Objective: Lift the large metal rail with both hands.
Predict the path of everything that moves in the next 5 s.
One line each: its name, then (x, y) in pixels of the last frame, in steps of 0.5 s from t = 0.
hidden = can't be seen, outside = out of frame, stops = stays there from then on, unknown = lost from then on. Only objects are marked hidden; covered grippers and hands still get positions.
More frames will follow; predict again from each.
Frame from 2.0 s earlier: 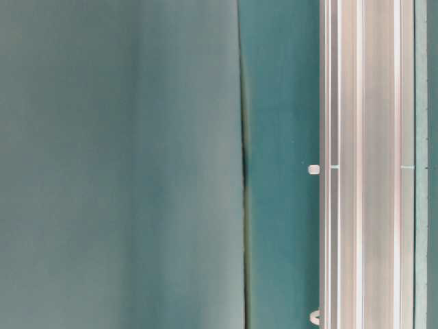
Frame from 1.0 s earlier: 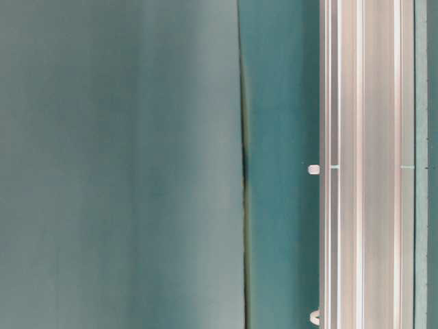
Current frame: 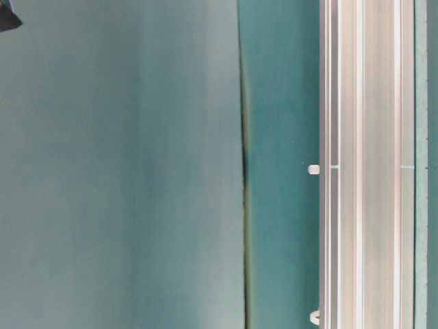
large aluminium rail: (367, 167) (367, 167) (367, 167) (367, 167) (367, 167) (366, 167) (307, 170) (211, 175) (76, 180) (7, 178) hidden

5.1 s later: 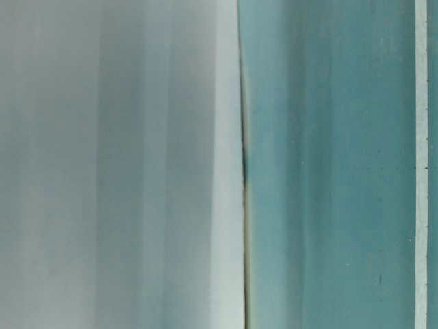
large aluminium rail: hidden hidden (81, 174) (227, 175) (285, 178) (325, 174) (355, 170) (363, 168) stops

